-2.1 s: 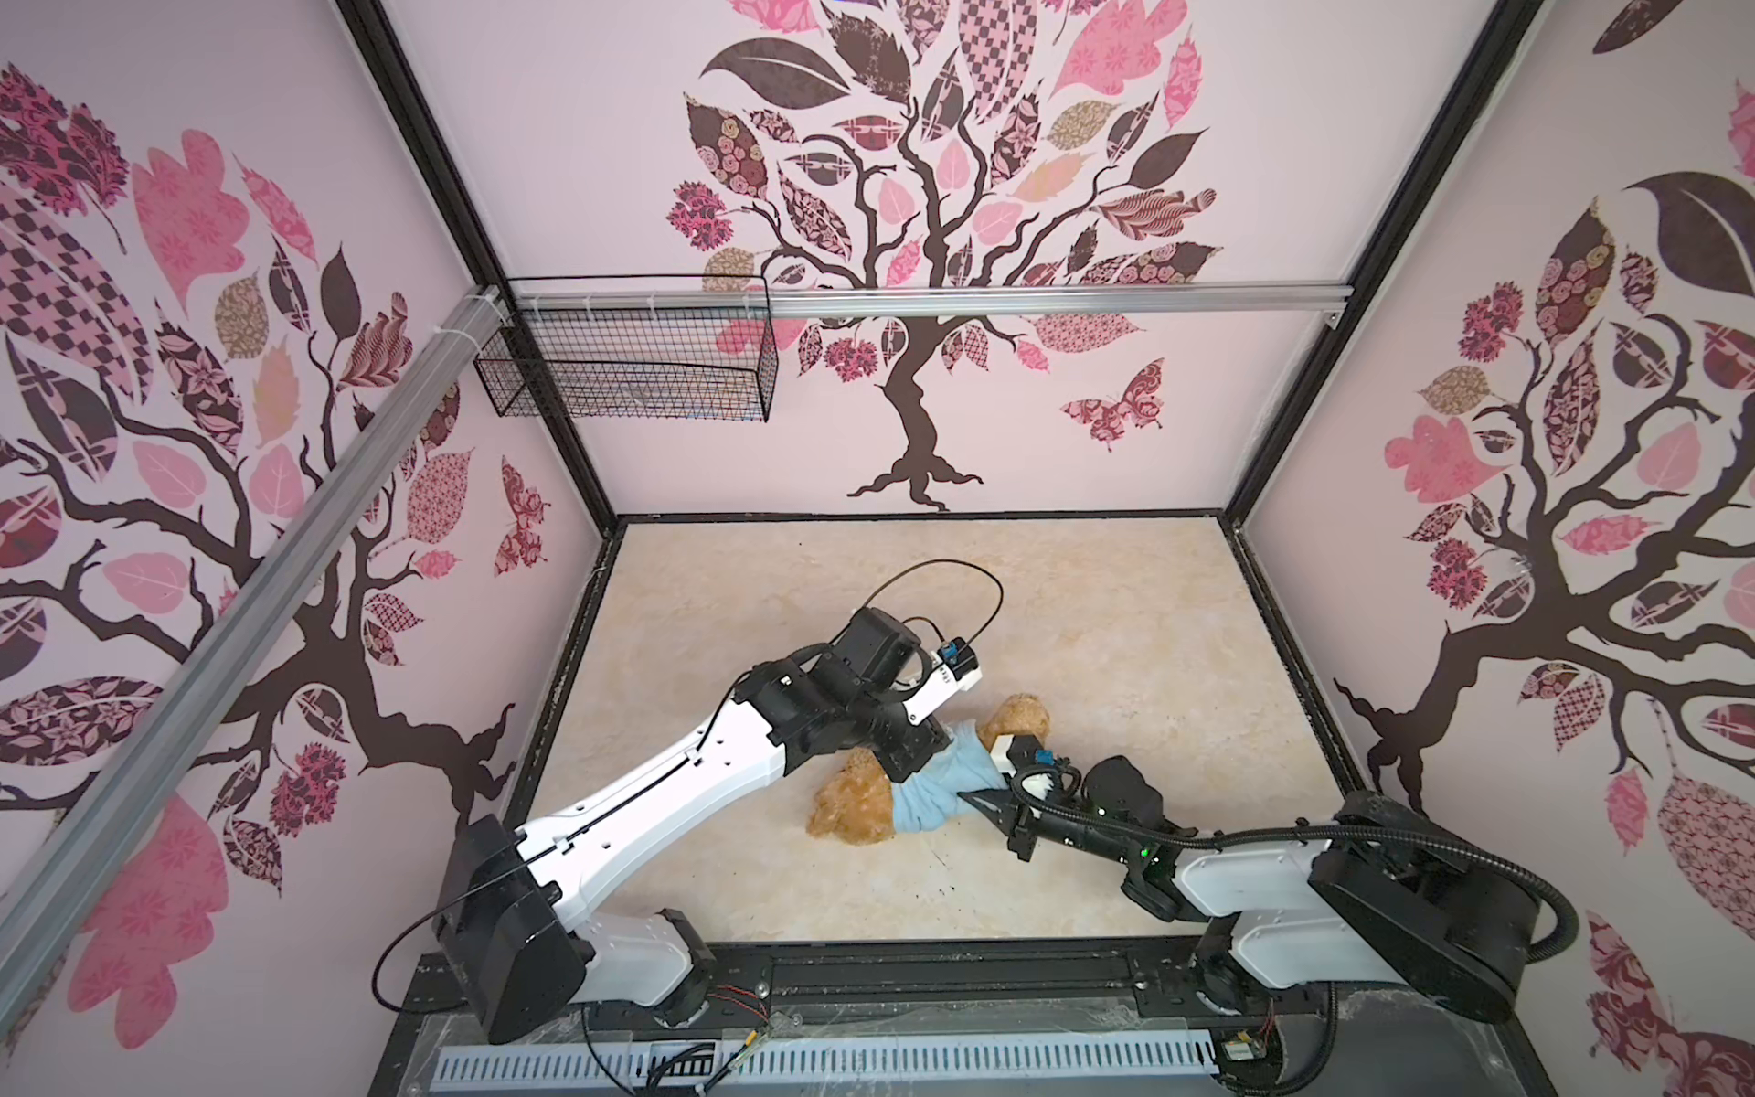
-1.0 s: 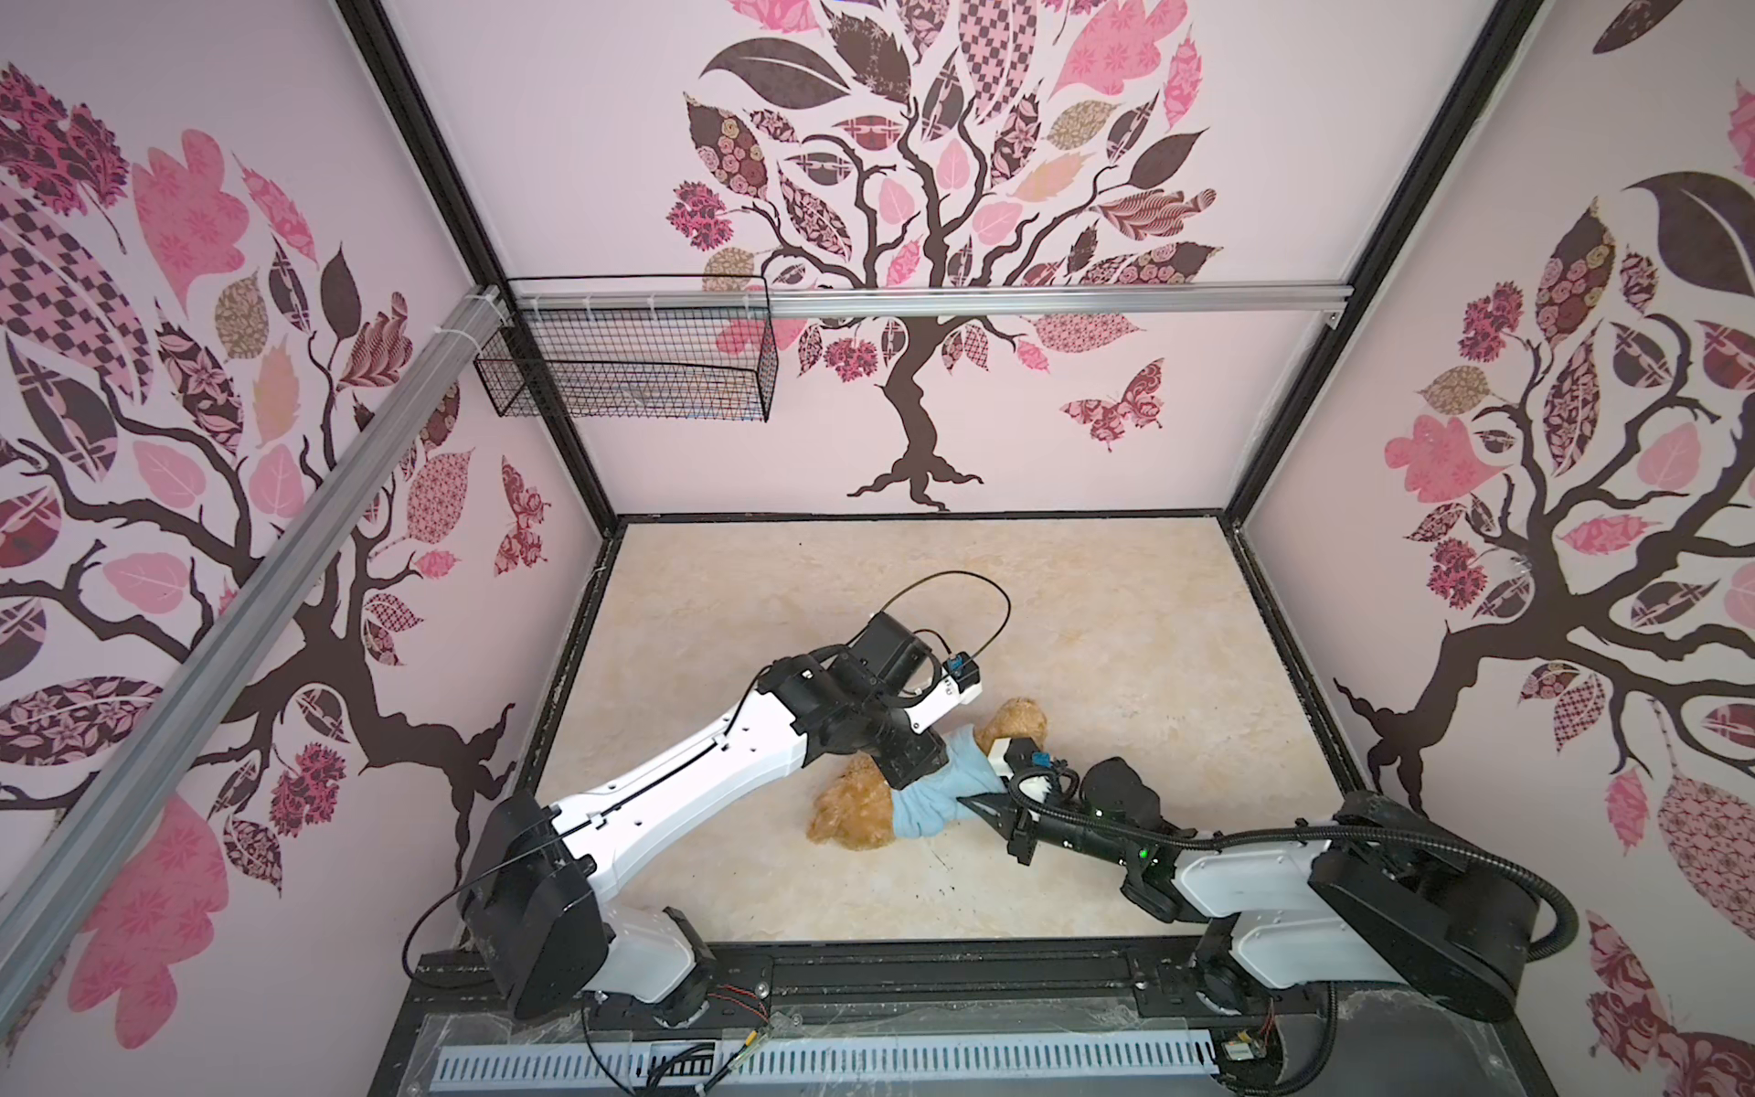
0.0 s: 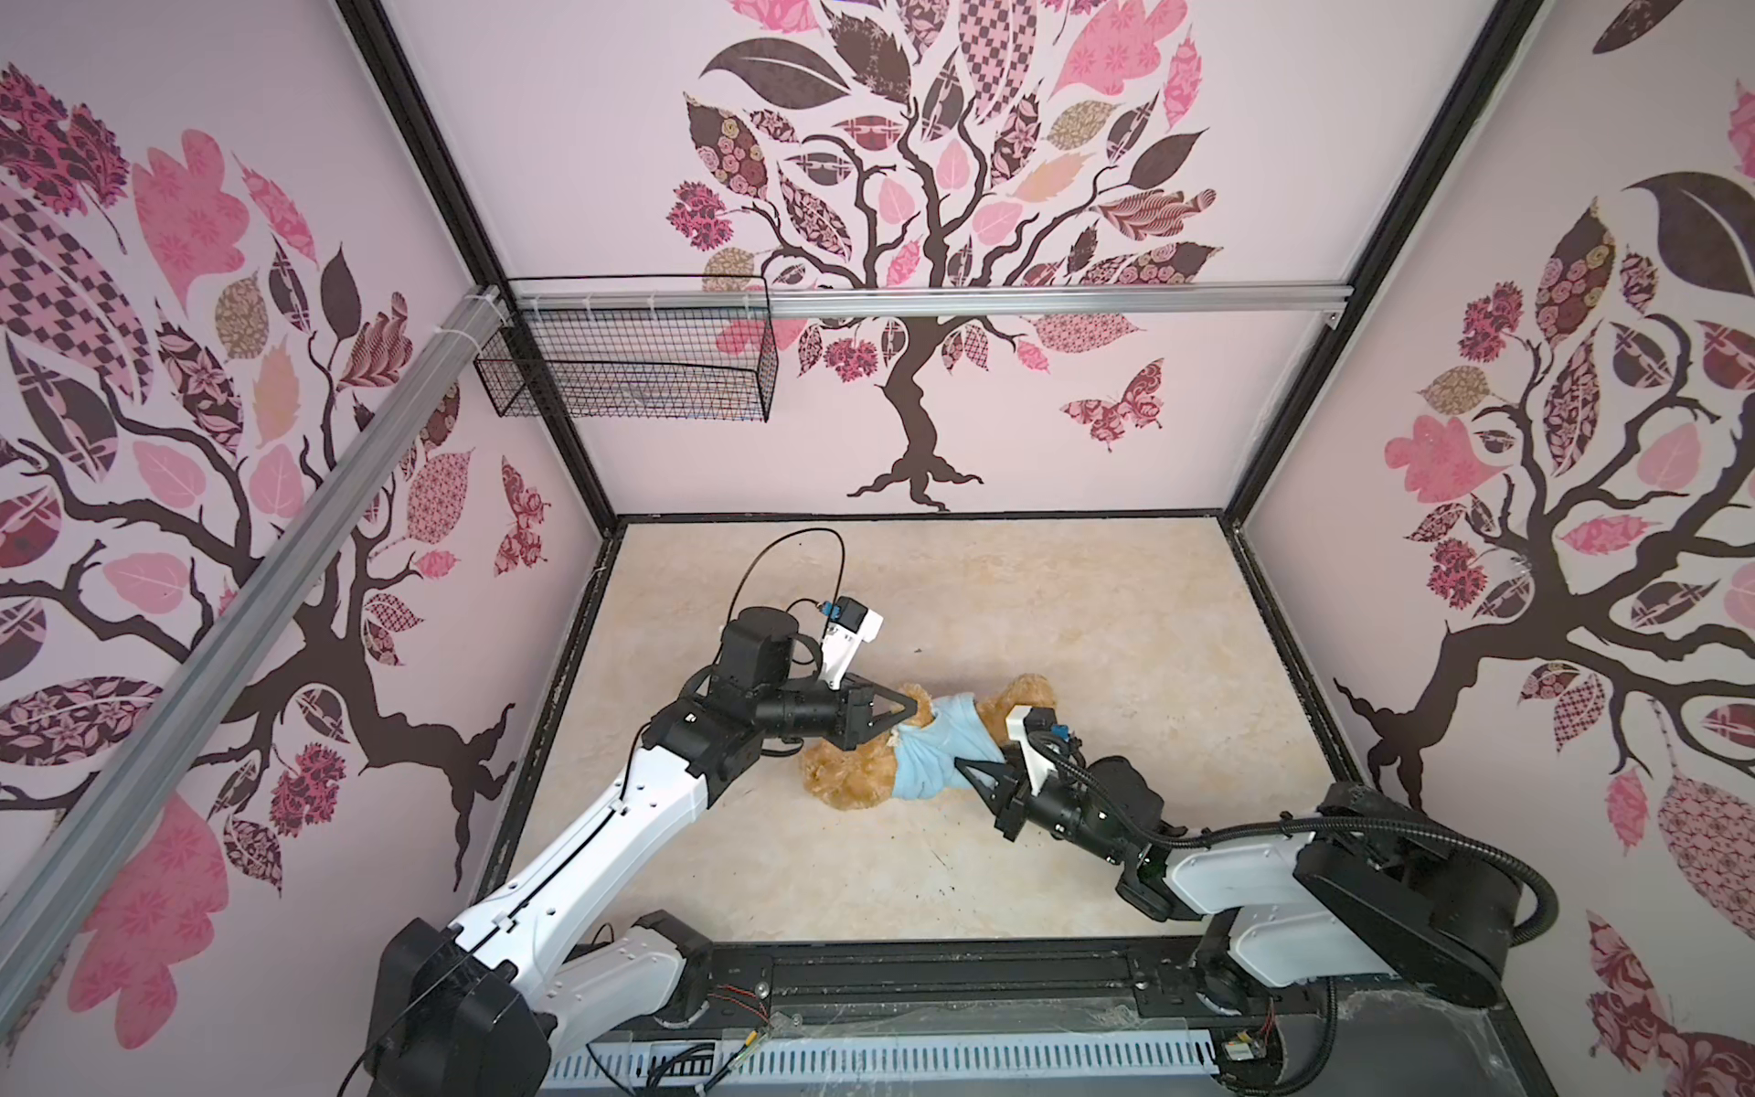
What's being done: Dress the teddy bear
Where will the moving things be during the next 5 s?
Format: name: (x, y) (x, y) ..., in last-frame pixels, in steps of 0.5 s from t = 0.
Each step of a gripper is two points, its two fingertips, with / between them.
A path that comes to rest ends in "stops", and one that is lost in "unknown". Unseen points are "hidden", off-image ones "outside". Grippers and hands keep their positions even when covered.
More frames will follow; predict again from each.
robot's left gripper: (912, 705)/(913, 706) (918, 732)/(919, 733) (927, 735)/(929, 736) (932, 740)/(933, 741) (924, 689)/(926, 690) (936, 745)/(948, 754) (940, 760)/(969, 785) (890, 692)/(946, 714) (940, 717)/(983, 740) (960, 710)/(970, 714) (959, 680)/(966, 688)
robot's right gripper: (958, 759)/(962, 754) (958, 783)/(972, 767) (980, 765)/(1016, 723) (927, 758)/(939, 733) (942, 748)/(970, 708) (1015, 687)/(1054, 668) (972, 706)/(991, 694) (968, 781)/(977, 776) (976, 791)/(983, 787) (987, 764)/(1003, 749) (1002, 674)/(1044, 638)

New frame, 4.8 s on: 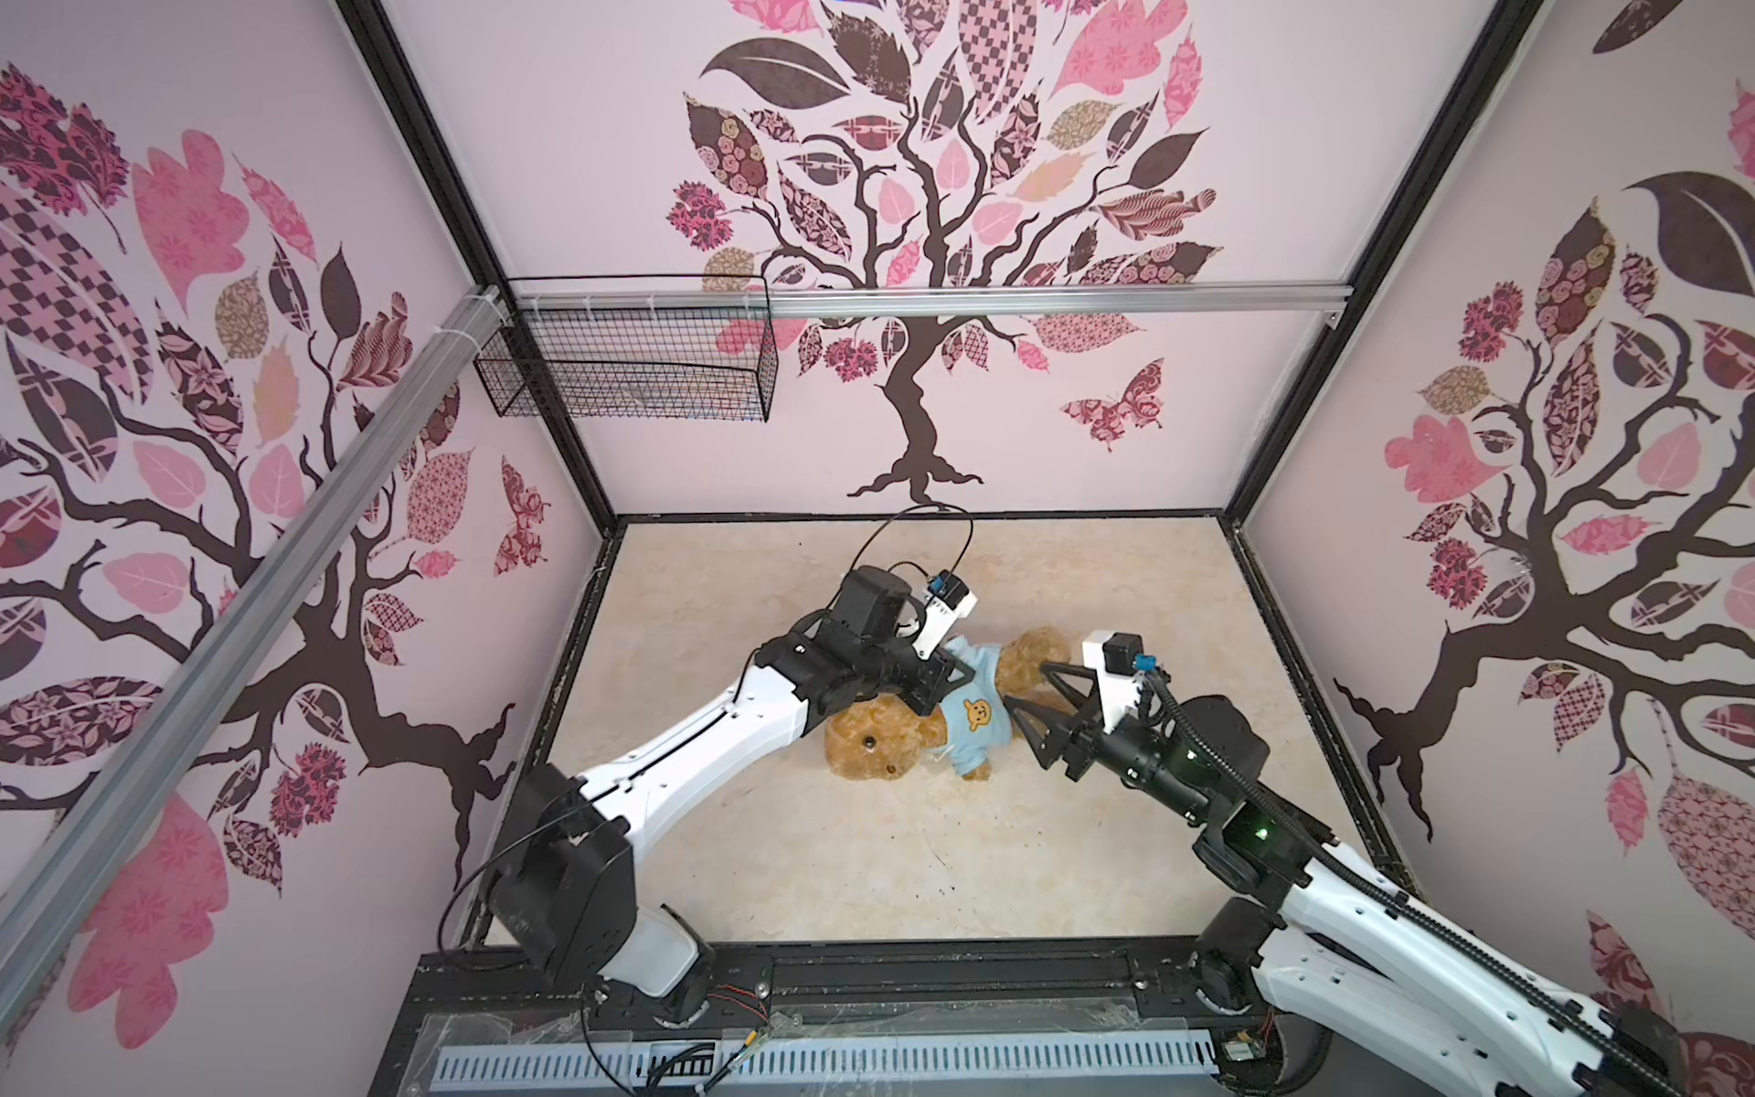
brown teddy bear: (949, 716) (927, 754) (919, 762) (921, 768) (919, 772) (910, 776) (906, 785) (902, 793) stops
light blue hoodie: (965, 710) (946, 743) (941, 749) (945, 755) (943, 757) (932, 757) (930, 768) (930, 779) stops
robot's left gripper: (962, 669)/(970, 676) (946, 698)/(954, 707) (943, 706)/(955, 720) (925, 727)/(949, 766) (920, 730)/(941, 763) (919, 741)/(921, 744) (925, 751)/(927, 755) (906, 748)/(922, 777) (925, 745)/(929, 751) (943, 760)/(944, 762) (932, 765)/(934, 769)
robot's right gripper: (1005, 699)/(1041, 667) (972, 697)/(1016, 657) (974, 729)/(986, 715) (978, 759)/(980, 754) (975, 759)/(977, 753) (967, 754)/(990, 719) (933, 778)/(958, 722) (939, 775)/(942, 766) (937, 787)/(939, 779) stops

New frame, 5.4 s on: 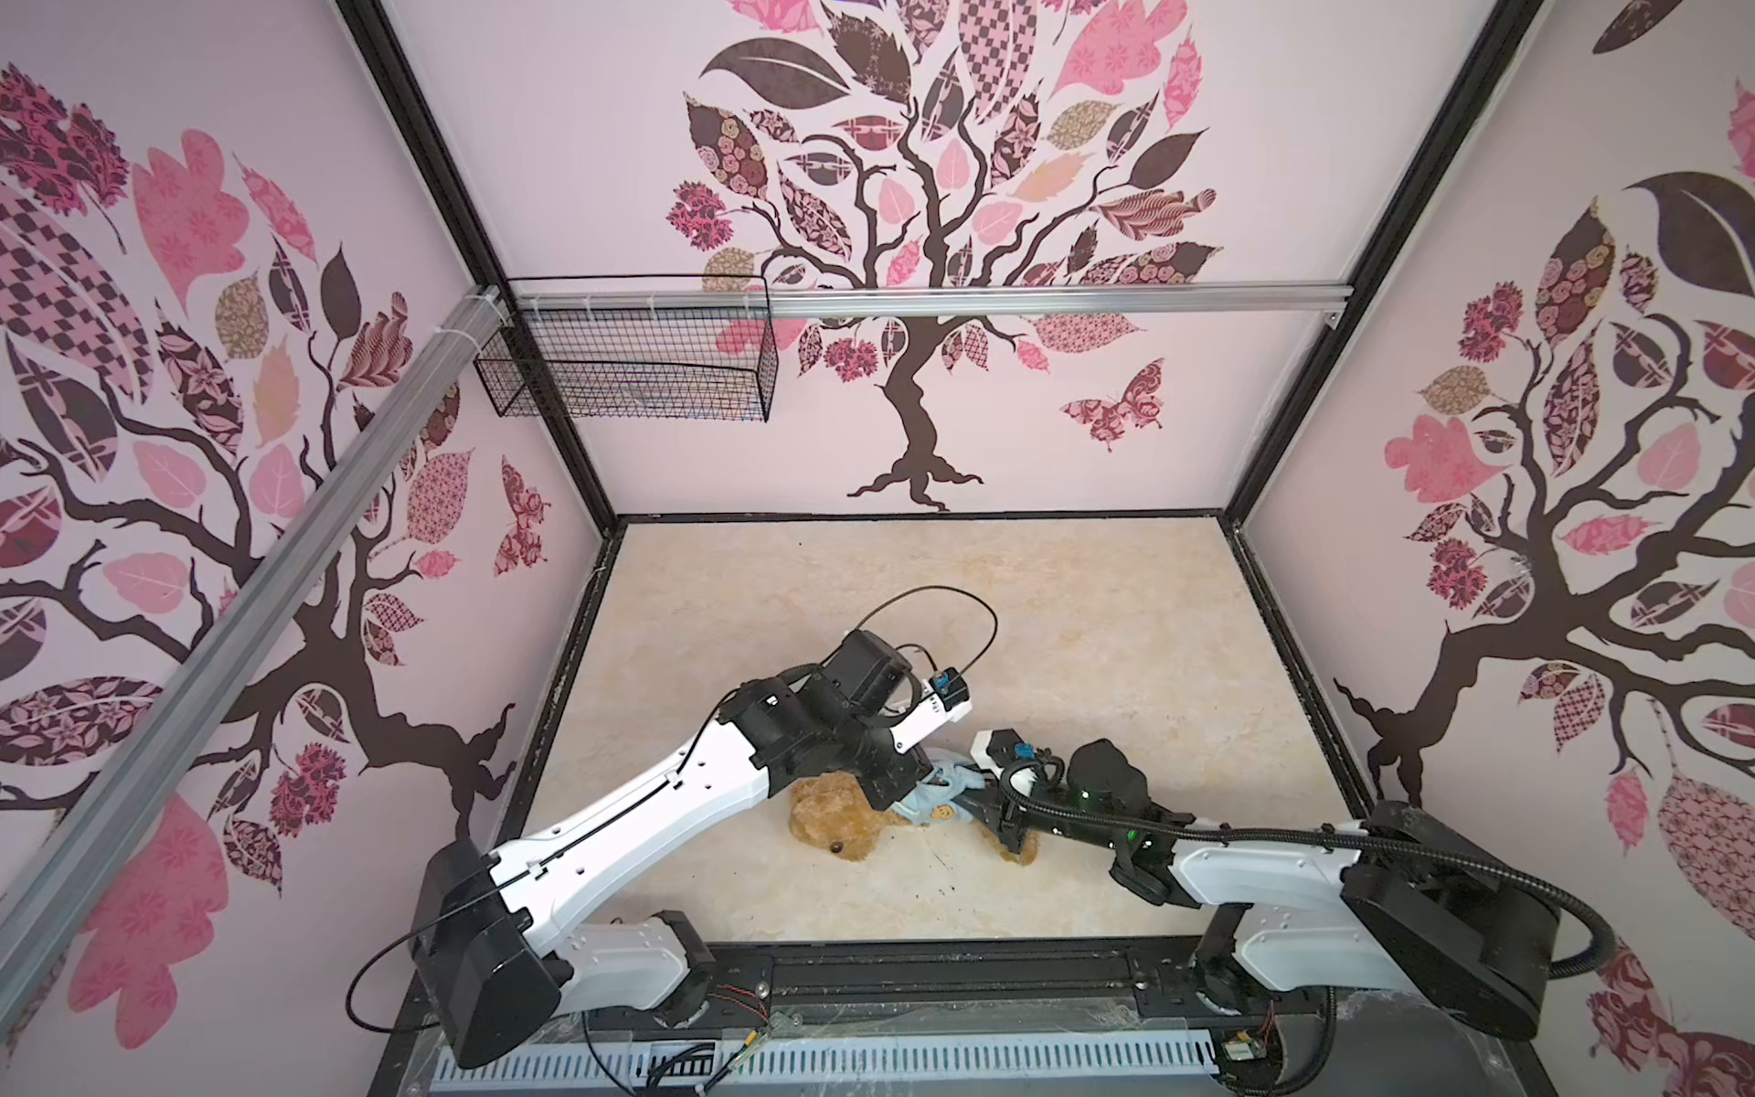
robot's left gripper: (926, 768)/(929, 772) (941, 769)/(944, 776) (927, 774)/(932, 786) (928, 772)/(938, 797) (937, 778)/(946, 800) (938, 750)/(939, 752) (910, 701)/(912, 702) (924, 770)/(933, 783) (935, 767)/(947, 791) (943, 731)/(945, 733) (912, 719)/(915, 721)
robot's right gripper: (942, 792)/(948, 775) (938, 795)/(943, 780) (938, 795)/(943, 781) (936, 797)/(940, 784) (934, 795)/(938, 784) (948, 783)/(951, 774) (945, 755)/(949, 747) (943, 789)/(946, 782) (942, 793)/(945, 787) (950, 779)/(954, 773) (948, 762)/(952, 757)

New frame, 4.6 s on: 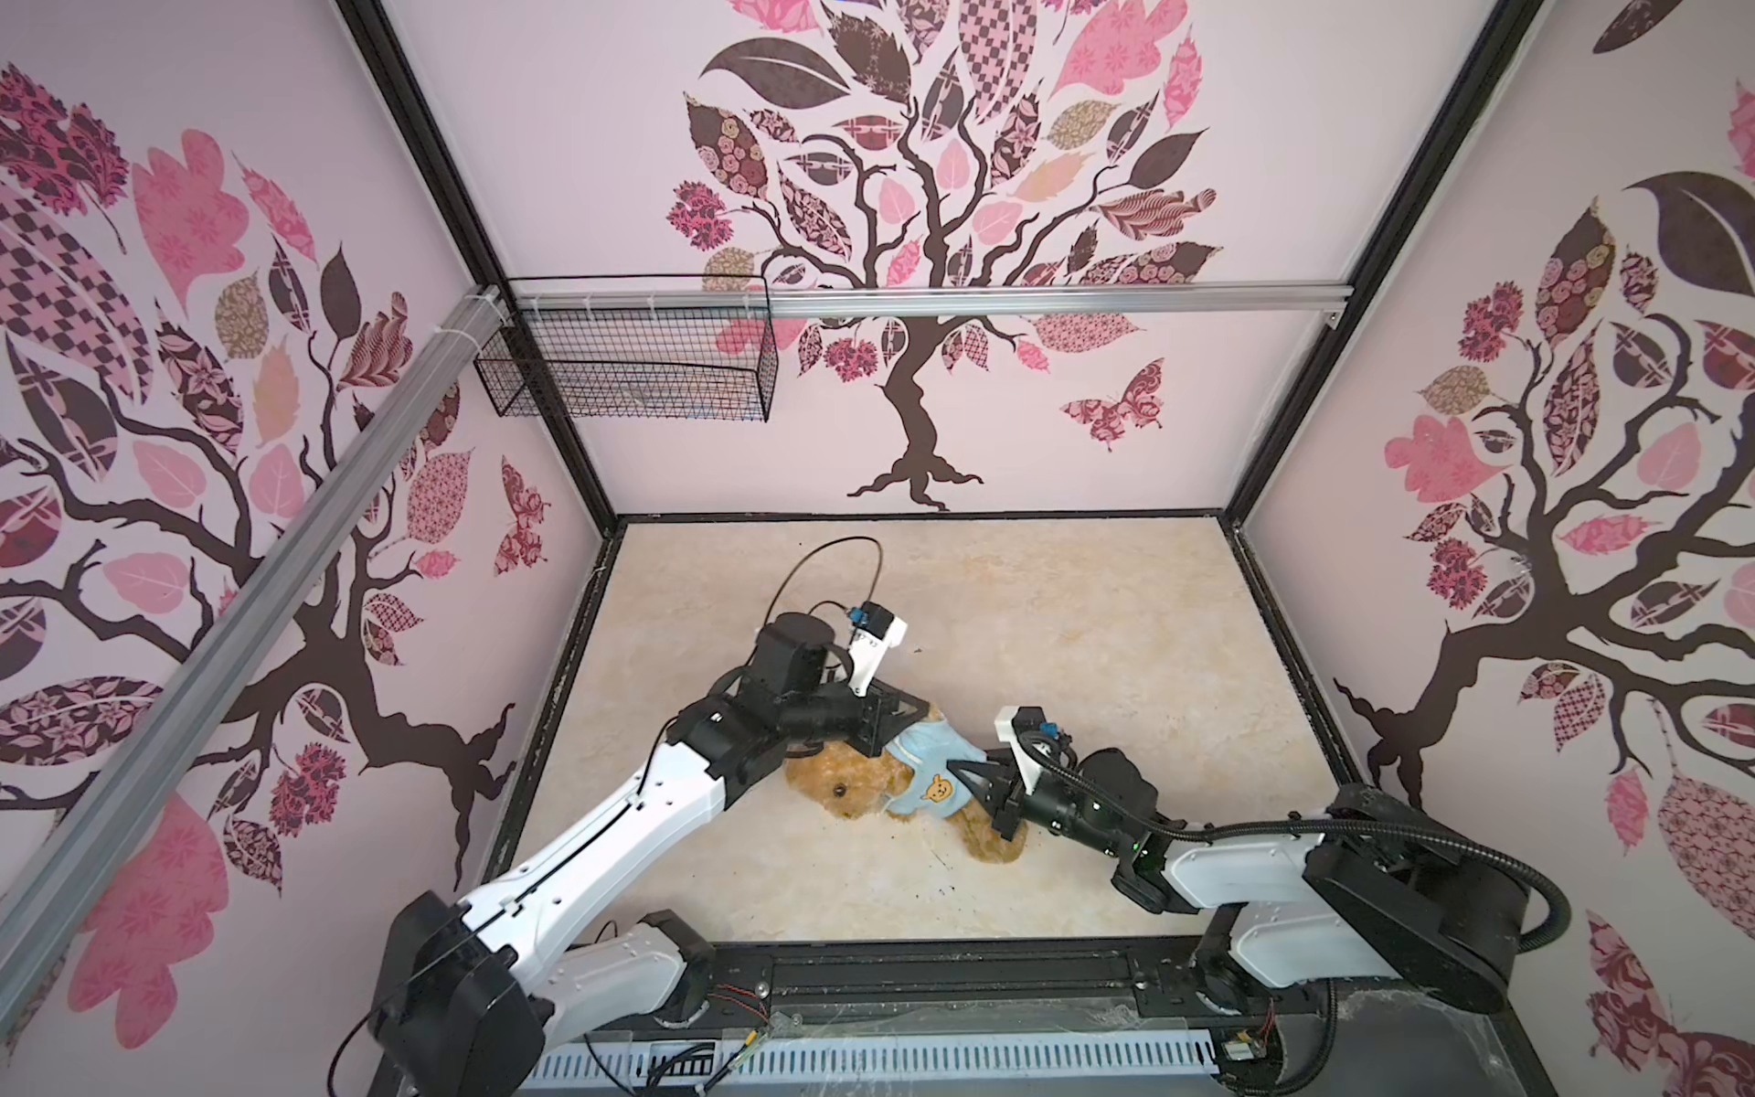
light blue hoodie: (932, 765) (934, 782) (933, 788) (935, 790) (932, 779) (924, 771) (911, 758) stops
robot's left gripper: (924, 707)/(926, 708) (908, 737)/(918, 743) (926, 721)/(945, 743) (934, 751)/(945, 770) (926, 724)/(928, 725) (910, 720)/(912, 721) (903, 723)/(904, 723) (907, 727)/(909, 727) (918, 732)/(919, 732) stops
robot's right gripper: (950, 764)/(954, 758) (949, 774)/(952, 768) (947, 785)/(950, 779) (946, 787)/(949, 780) (947, 774)/(952, 766) (942, 776)/(962, 749) (952, 742)/(994, 697) (935, 762)/(962, 717) (905, 769)/(924, 736) (909, 770)/(925, 746) (915, 772)/(942, 730)

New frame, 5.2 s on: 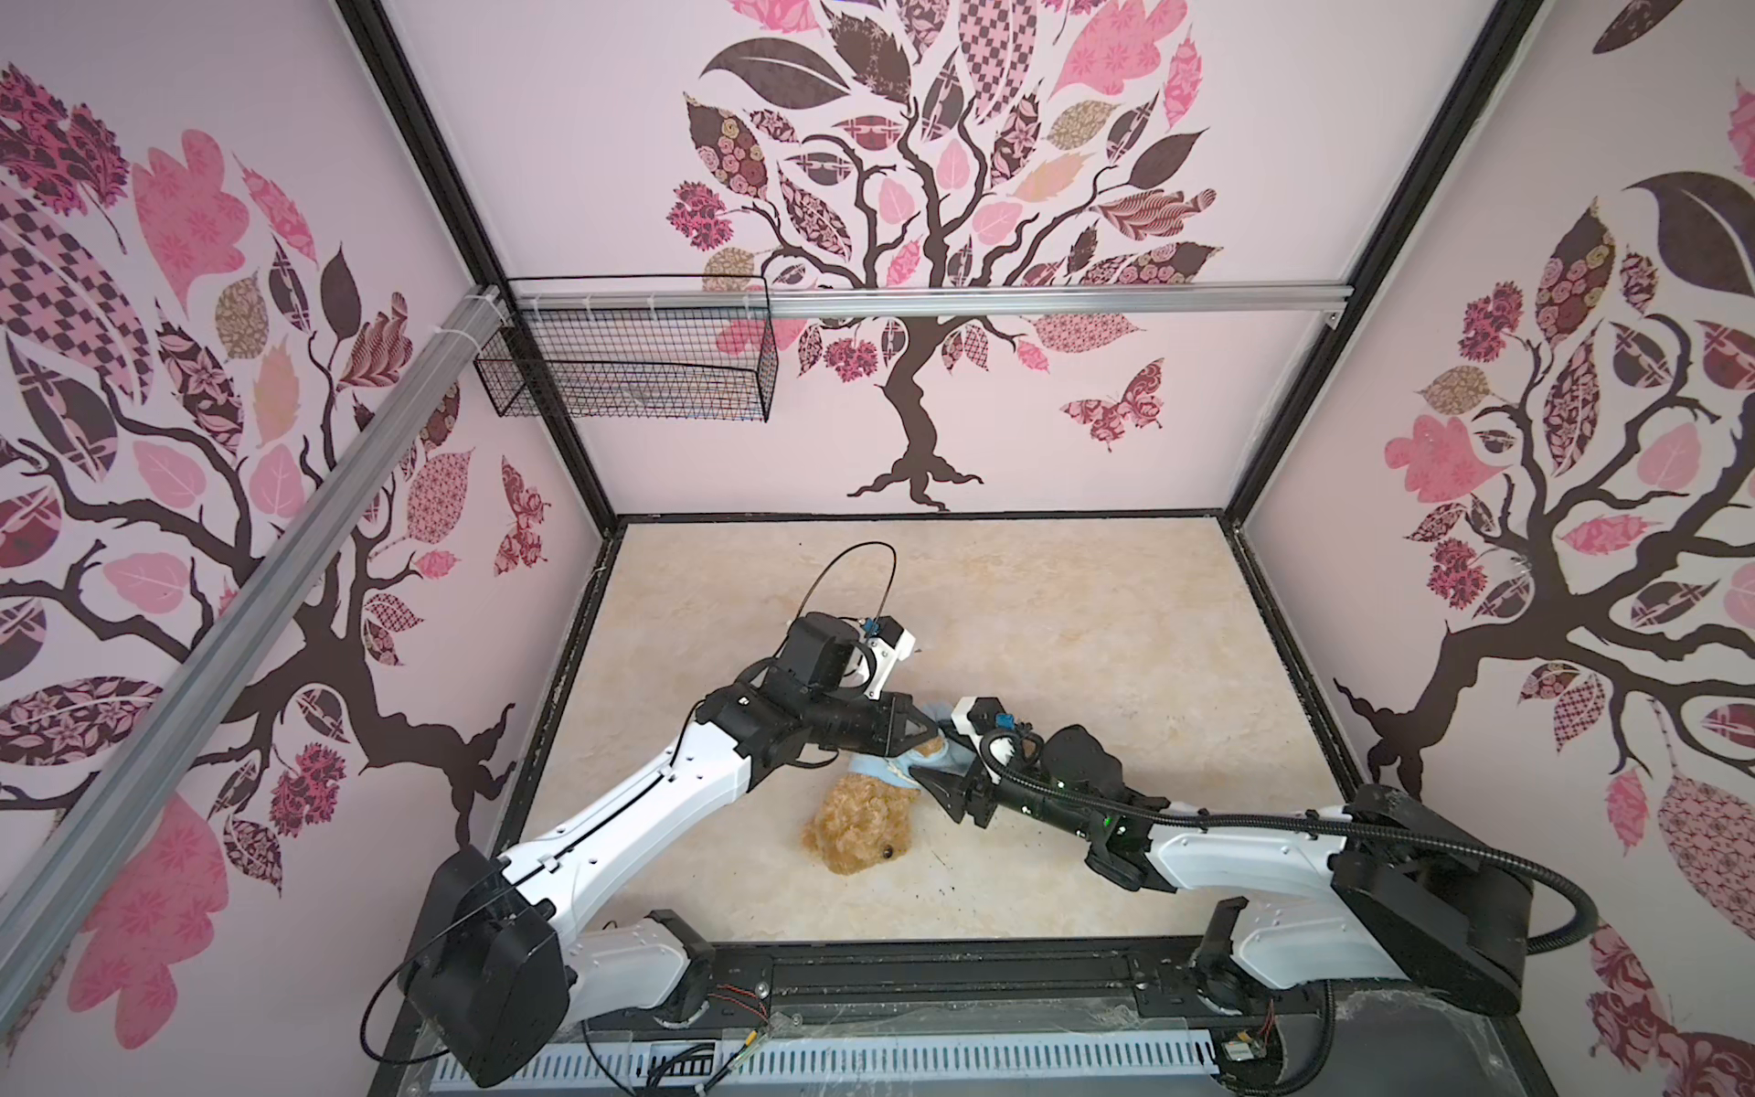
brown teddy bear: (899, 782) (916, 790) (916, 784) (916, 798) (916, 790) (925, 796) (936, 810) (938, 816) (938, 817) (941, 817) (954, 813)
light blue hoodie: (910, 754) (924, 765) (927, 757) (924, 771) (921, 762) (925, 768) (930, 781) (930, 786) (930, 788) (931, 792) (940, 801)
robot's left gripper: (933, 731)/(935, 731) (938, 731)/(939, 731) (939, 733)/(941, 733) (947, 742)/(948, 743) (949, 738)/(951, 738) (933, 721)/(934, 721) (918, 735)/(925, 739) (920, 724)/(938, 743) (927, 764)/(939, 781) (935, 771)/(936, 773) (962, 771)/(964, 771)
robot's right gripper: (909, 771)/(935, 728) (930, 748)/(950, 718) (940, 769)/(964, 728) (917, 769)/(939, 726) (919, 765)/(941, 731) (918, 763)/(938, 736) (925, 774)/(930, 763) (930, 789)/(935, 779) (930, 790)/(934, 780) (928, 797)/(941, 767) (929, 788)/(949, 745)

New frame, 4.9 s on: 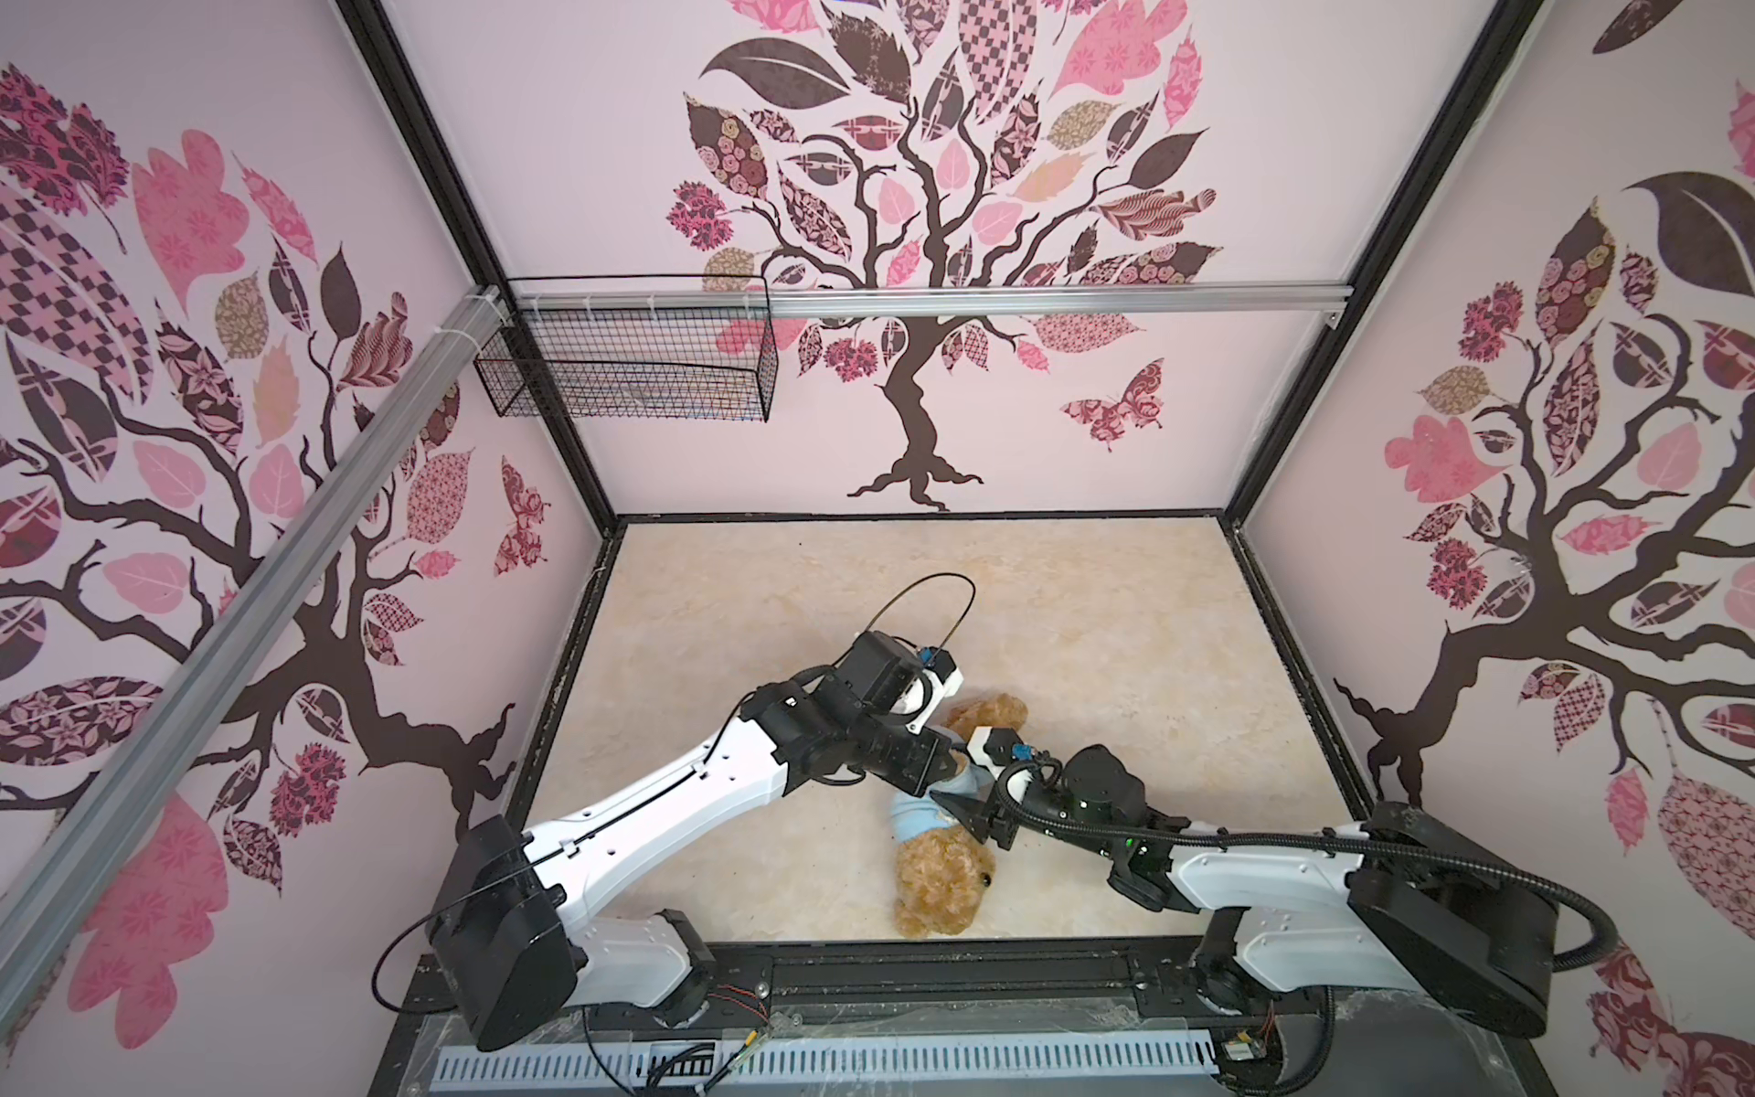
brown teddy bear: (952, 815) (964, 809) (976, 804) (973, 801) (976, 804) (984, 823) (986, 824) (986, 824) (984, 820) (979, 813) (975, 806)
light blue hoodie: (938, 801) (949, 804) (960, 806) (957, 804) (960, 806) (962, 823) (964, 824) (964, 824) (962, 820) stops
robot's left gripper: (950, 769)/(952, 770) (962, 769)/(964, 770) (947, 754)/(949, 755) (953, 754)/(955, 754) (942, 750)/(945, 751) (935, 728)/(954, 756) (949, 764)/(962, 798) (956, 785)/(958, 792) (961, 777)/(963, 779) (954, 764)/(956, 765) (937, 756)/(938, 757)
robot's right gripper: (931, 793)/(951, 750) (936, 782)/(951, 757) (936, 776)/(946, 758) (932, 778)/(948, 752) (936, 778)/(941, 769) (940, 809)/(943, 802) (939, 811)/(942, 803) (939, 813)/(943, 801) (943, 805)/(960, 764) (936, 786)/(949, 762) (937, 785)/(946, 769)

